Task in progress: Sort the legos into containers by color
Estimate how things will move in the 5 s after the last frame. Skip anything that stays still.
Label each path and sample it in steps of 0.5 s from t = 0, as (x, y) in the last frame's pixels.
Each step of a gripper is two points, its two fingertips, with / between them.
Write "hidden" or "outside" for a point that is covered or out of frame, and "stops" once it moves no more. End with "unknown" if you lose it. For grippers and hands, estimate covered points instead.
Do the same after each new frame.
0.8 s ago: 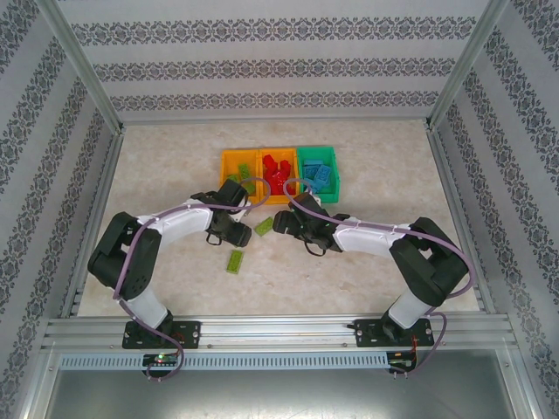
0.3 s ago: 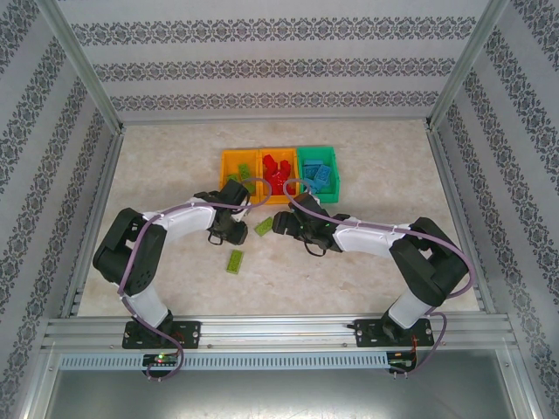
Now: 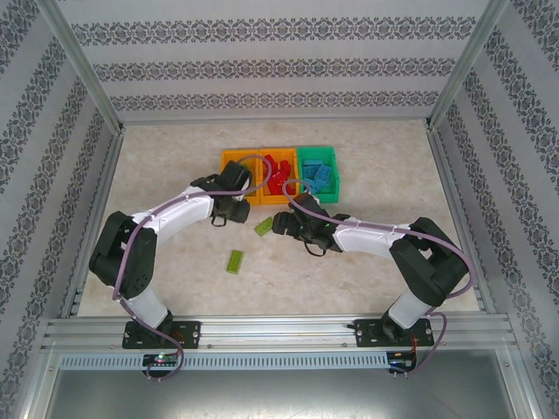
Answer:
green lego brick: (265, 226) (265, 226) (265, 226) (265, 226) (271, 228) (271, 218) (259, 195) (247, 176) stops
green lego brick: (235, 261) (235, 261) (235, 261) (235, 261) (235, 261) (235, 261) hidden hidden hidden hidden (243, 185)
robot's left gripper: (233, 211)/(242, 214) (232, 173)/(246, 176) (214, 180)/(244, 181) (187, 217)/(219, 215) (185, 227)/(216, 225) (200, 243)/(229, 245) (214, 256)/(241, 263) (219, 257)/(243, 263) (225, 257)/(237, 260) (233, 226)/(243, 228) (235, 172)/(246, 172)
robot's right gripper: (279, 224)/(302, 230) (273, 223)/(296, 229) (257, 219)/(281, 229) (258, 220)/(279, 230) (267, 227)/(280, 229) (271, 226)/(280, 226) (255, 182)/(264, 182) (239, 167)/(249, 168) (241, 169)/(260, 172) (275, 179)/(296, 183) (296, 206)/(323, 206)

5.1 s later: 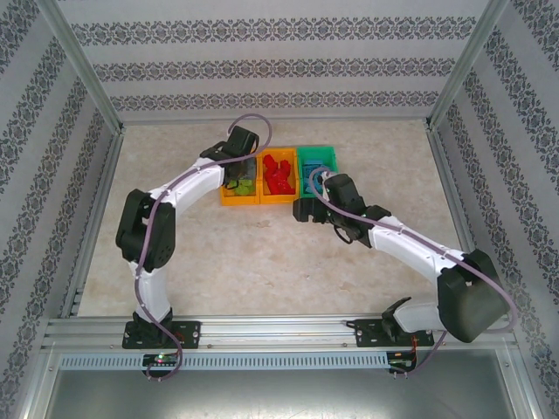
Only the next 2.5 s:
robot's left gripper: (236, 168)/(249, 169) (214, 169)/(245, 171) (176, 191)/(207, 196) (163, 200)/(193, 202) (168, 198)/(197, 200) (168, 198)/(197, 200)
robot's right gripper: (298, 206)/(326, 205) (326, 197)/(357, 194) (375, 199)/(407, 204) (365, 195)/(394, 197) (362, 189)/(392, 190) (362, 189)/(391, 190)

